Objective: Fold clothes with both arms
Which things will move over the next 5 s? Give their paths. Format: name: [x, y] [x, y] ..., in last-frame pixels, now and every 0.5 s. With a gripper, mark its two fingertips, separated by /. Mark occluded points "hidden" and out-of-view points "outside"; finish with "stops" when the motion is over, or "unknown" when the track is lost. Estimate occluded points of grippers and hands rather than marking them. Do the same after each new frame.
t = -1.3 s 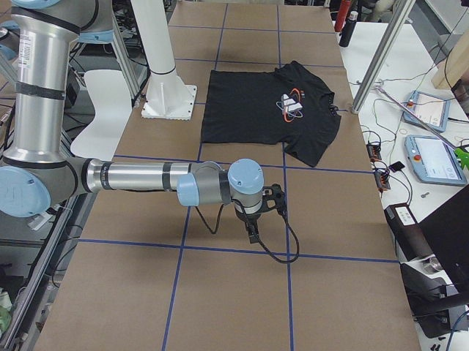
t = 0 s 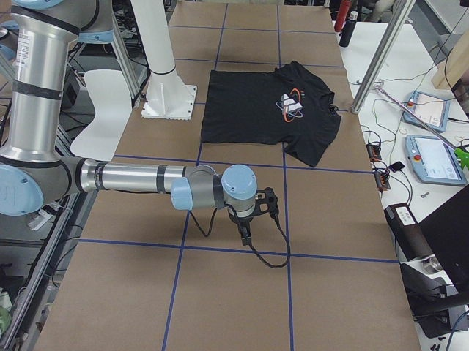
robot's right gripper: [240, 214]/[245, 239] [247, 200]/[252, 223] [289, 177]/[291, 199] [315, 162]/[313, 179] [316, 154]/[313, 169] [317, 154]/[315, 167] [316, 158]/[315, 169] [316, 160]/[315, 169] [315, 164]/[315, 167] [318, 149]/[318, 149] [316, 121]/[316, 121]

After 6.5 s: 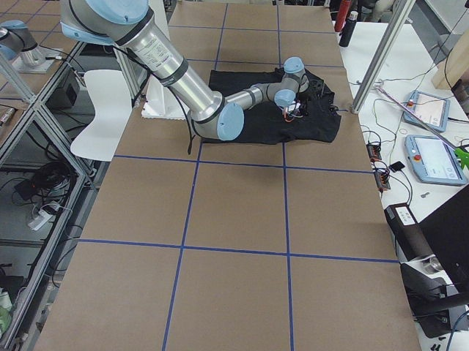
robot's left gripper: [280, 2]/[275, 6] [292, 25]/[287, 30] [294, 47]/[290, 51] [292, 56]/[290, 58] [293, 58]/[291, 60] [293, 61]/[291, 63] [292, 63]/[292, 63] [293, 61]/[293, 61] [296, 66]/[296, 66] [298, 77]/[298, 77] [299, 82]/[299, 83]
robot's right gripper: [309, 102]/[306, 115] [292, 103]/[290, 119] [279, 104]/[276, 121] [279, 106]/[276, 123] [280, 107]/[277, 124] [280, 107]/[277, 124] [280, 109]/[278, 126] stops

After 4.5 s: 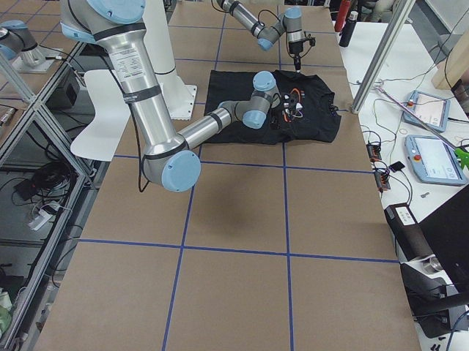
robot's left gripper: [298, 77]/[298, 77] [299, 82]/[299, 83] [294, 74]/[294, 77] [278, 65]/[278, 66] [264, 60]/[264, 60] stops
robot's right gripper: [281, 111]/[278, 128] [281, 112]/[278, 129] [278, 112]/[273, 128] [249, 118]/[240, 132] [219, 128]/[209, 139] [207, 135]/[197, 144] [206, 135]/[196, 144] [207, 135]/[197, 144] [208, 137]/[201, 143] [209, 137]/[203, 143] [208, 140]/[207, 140]

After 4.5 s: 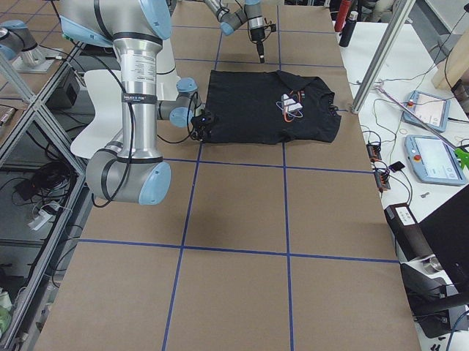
robot's left gripper: [262, 62]/[262, 63] [262, 62]/[262, 63] [248, 59]/[250, 60] [225, 60]/[227, 62] [216, 62]/[218, 66] [208, 66]/[211, 70] [207, 70]/[209, 73] [207, 71]/[209, 74] [207, 71]/[209, 73] [208, 72]/[208, 72] [206, 65]/[206, 65]
robot's right gripper: [209, 137]/[204, 143] [208, 140]/[207, 140] [207, 136]/[207, 136] [203, 134]/[203, 135] [201, 137]/[200, 137] [200, 137]/[200, 137] [201, 137]/[200, 137] [201, 137]/[200, 137] [201, 137]/[200, 137] [201, 137]/[200, 137] [196, 136]/[196, 136]

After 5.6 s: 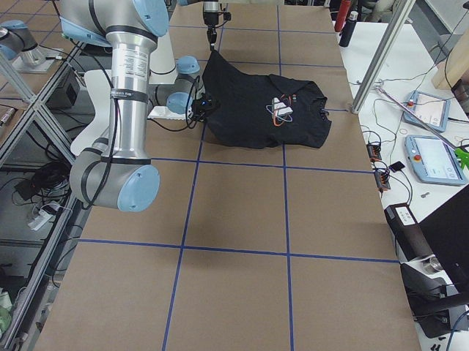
black printed t-shirt: [263, 108] [271, 109] [280, 109] [288, 110] [291, 110] stops
robot's left gripper: [213, 51]/[213, 51] [248, 50]/[248, 50] [275, 48]/[275, 48] [287, 53]/[287, 53] [297, 60]/[297, 60] [306, 65]/[307, 66] [309, 63]/[311, 65] [309, 60]/[311, 62] stops
robot's right gripper: [206, 122]/[206, 122] [240, 115]/[240, 115] [277, 117]/[277, 117] [297, 130]/[297, 131] [310, 137]/[310, 137] [317, 137]/[316, 137] [323, 129]/[312, 138] [293, 128]/[280, 140] [268, 130]/[257, 143] [265, 134]/[254, 146] [265, 137]/[255, 148]

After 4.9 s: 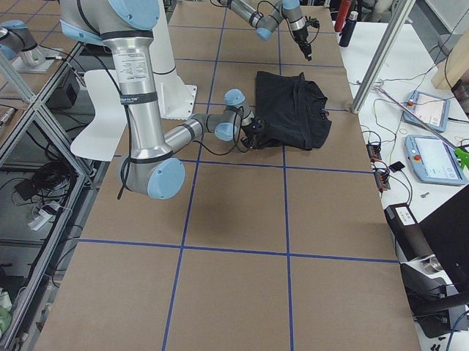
black printed t-shirt: [291, 112] [291, 112] [290, 113] [282, 118] [260, 125] [252, 125] [244, 125] [240, 125] stops
robot's left gripper: [307, 59]/[309, 61] [306, 59]/[309, 60] [306, 58]/[308, 60] [306, 58]/[308, 59] [303, 57]/[305, 58] [294, 55]/[296, 56] [279, 63]/[282, 64] [265, 75]/[268, 77] [258, 78]/[260, 81] stops
robot's right gripper: [265, 136]/[254, 148] [263, 140]/[259, 145] [262, 139]/[261, 139] [247, 139]/[247, 139] [208, 125]/[207, 126] [182, 113]/[181, 113] [205, 106]/[192, 112] [244, 100]/[228, 110] [259, 99]/[244, 111] [263, 99]/[248, 110] [263, 99]/[249, 110]

